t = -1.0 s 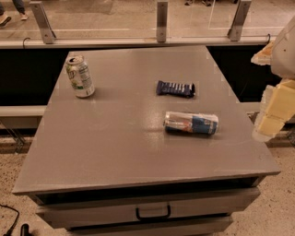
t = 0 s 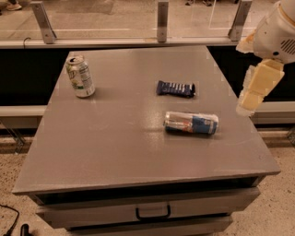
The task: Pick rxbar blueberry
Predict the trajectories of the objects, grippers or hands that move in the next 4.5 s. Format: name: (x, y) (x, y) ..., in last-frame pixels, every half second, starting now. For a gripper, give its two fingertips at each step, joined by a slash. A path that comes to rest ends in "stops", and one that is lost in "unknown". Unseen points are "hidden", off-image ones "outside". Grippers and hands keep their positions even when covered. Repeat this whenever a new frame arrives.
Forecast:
dark blue rxbar blueberry bar: (176, 89) (176, 89) (176, 89) (176, 89) (176, 89) (176, 89) (176, 89) (176, 87) (172, 82) (162, 65)
robot gripper: (243, 112)/(238, 48) (225, 102)/(223, 51) (206, 100)/(208, 58) (193, 101)/(196, 64) (185, 103)/(189, 69) (180, 101)/(183, 72) (177, 97)/(179, 76) (177, 93)/(179, 79) (174, 87)/(175, 77) (165, 70)/(166, 59)

